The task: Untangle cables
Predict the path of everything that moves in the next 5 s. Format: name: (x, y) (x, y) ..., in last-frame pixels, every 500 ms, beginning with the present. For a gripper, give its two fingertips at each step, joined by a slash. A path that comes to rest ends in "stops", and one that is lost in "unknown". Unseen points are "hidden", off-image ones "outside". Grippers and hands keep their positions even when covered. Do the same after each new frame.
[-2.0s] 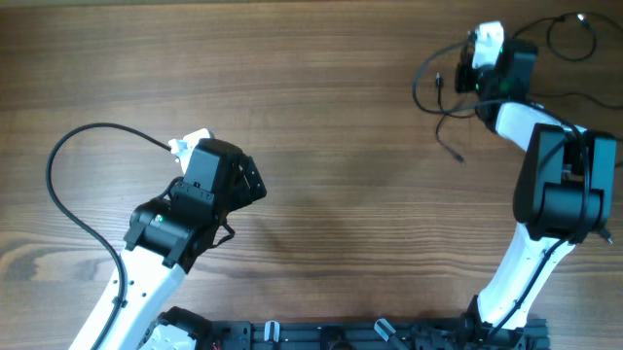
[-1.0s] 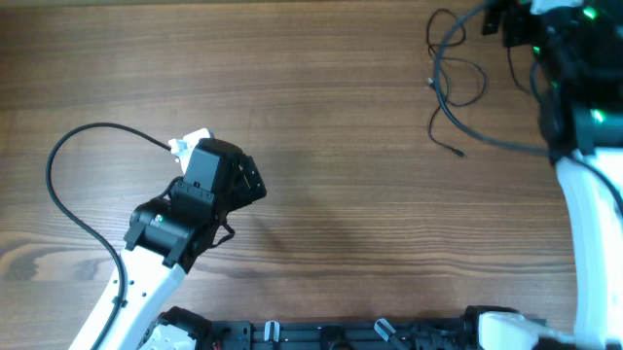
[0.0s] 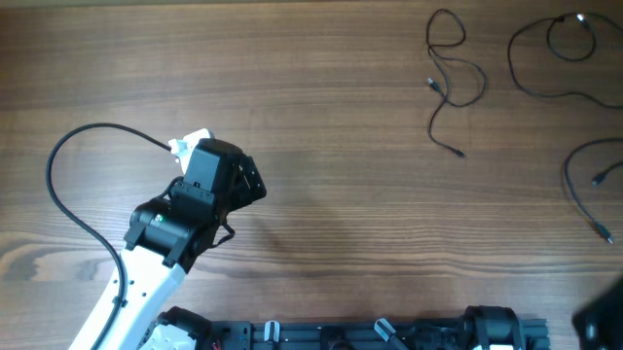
robot's left gripper: (201, 189)/(250, 171) (201, 189)/(250, 171) (201, 189)/(250, 171) (201, 189)/(250, 171) (201, 189)/(250, 171) (201, 189)/(250, 171) (201, 189)/(250, 171) (201, 189)/(250, 171) (170, 189)/(218, 166) (109, 224)/(150, 197) (107, 290)/(147, 257)
robot's right gripper: outside outside (548, 238)/outside (464, 170)/(529, 163) (454, 177)/(508, 177) stops

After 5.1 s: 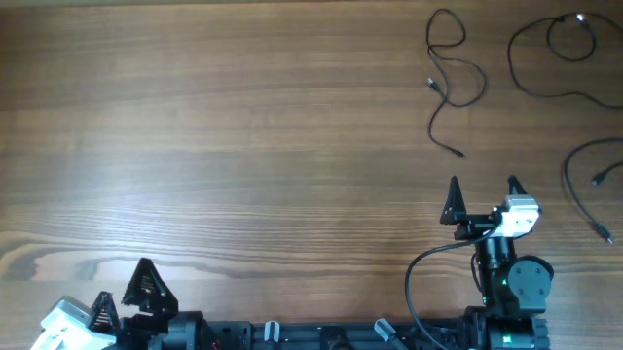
robot's left gripper: (107, 291)/(146, 258) (106, 292)/(145, 258) (96, 265)/(134, 236) (140, 199)/(189, 188) (165, 188)/(212, 183) (169, 188)/(215, 184) (170, 187)/(218, 185) (172, 185)/(223, 188) stops

